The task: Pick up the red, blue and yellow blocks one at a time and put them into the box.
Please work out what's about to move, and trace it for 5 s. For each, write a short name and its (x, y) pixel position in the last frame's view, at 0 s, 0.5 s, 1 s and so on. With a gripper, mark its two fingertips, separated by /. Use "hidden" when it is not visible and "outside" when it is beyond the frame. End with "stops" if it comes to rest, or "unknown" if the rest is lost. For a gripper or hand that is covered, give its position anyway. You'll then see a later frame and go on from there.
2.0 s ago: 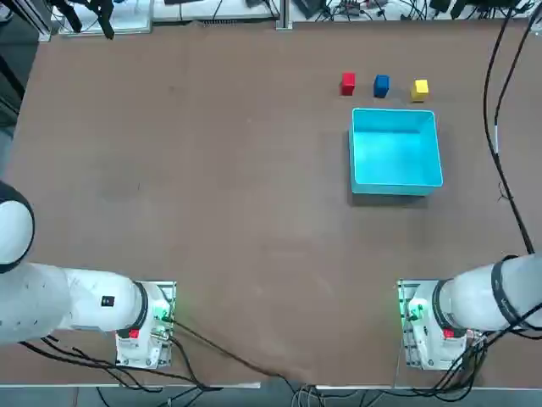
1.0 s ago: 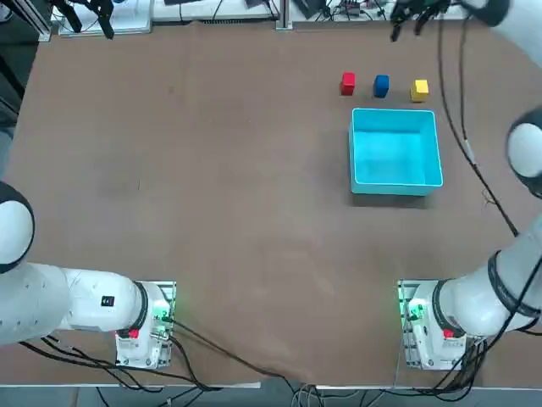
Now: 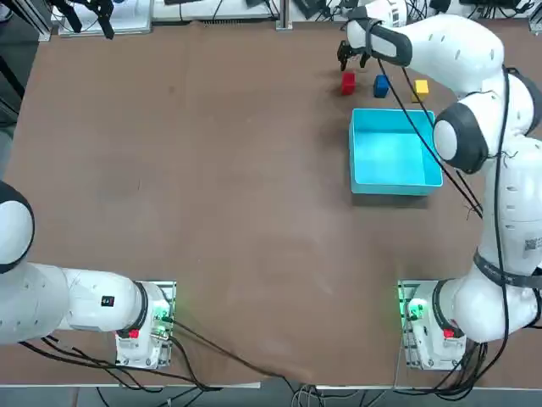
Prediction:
red block: (348, 84) (348, 84) (349, 83) (351, 81) (367, 62) (376, 94) (377, 136) (371, 152) (365, 157) stops
right gripper: (342, 70)/(362, 67) (340, 77)/(359, 74) (340, 81)/(358, 78) (342, 81)/(358, 78) (357, 62)/(376, 60) (367, 94)/(386, 92) (367, 137)/(386, 134) (367, 132)/(388, 129) (368, 105)/(391, 103) (373, 72)/(394, 71) (373, 80)/(392, 78)

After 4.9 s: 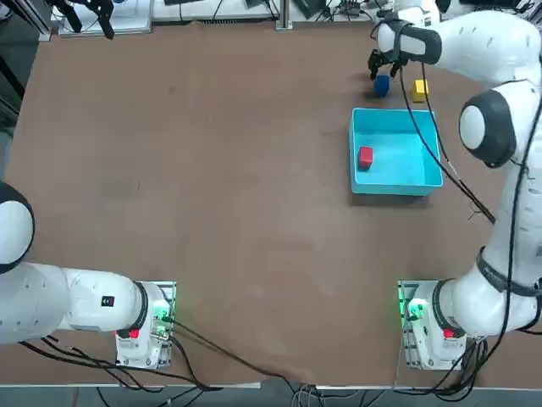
blue block: (381, 86) (381, 86) (381, 86) (387, 76) (398, 84) (399, 125) (393, 149) (389, 153) (386, 153) stops
right gripper: (373, 79)/(392, 77) (373, 81)/(392, 80) (373, 84)/(390, 82) (378, 74)/(396, 71) (388, 82)/(408, 78) (389, 124)/(409, 120) (386, 144)/(406, 142) (393, 130)/(413, 128) (404, 109)/(424, 104) (416, 87)/(435, 81) (414, 87)/(433, 83)

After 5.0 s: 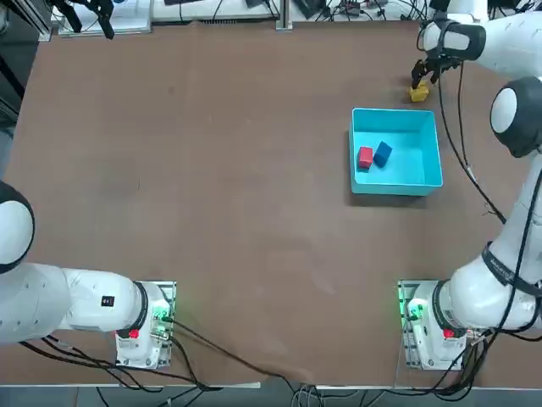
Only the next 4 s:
yellow block: (419, 91) (419, 91) (423, 81) (432, 81) (430, 113) (429, 139) (419, 156) (414, 165) (413, 165)
right gripper: (414, 87)/(433, 83) (412, 93)/(429, 88) (416, 85)/(433, 78) (423, 85)/(442, 77) (421, 116)/(441, 109) (419, 142)/(440, 134) (419, 139)/(441, 134) (431, 107)/(456, 102) (450, 61)/(478, 54)

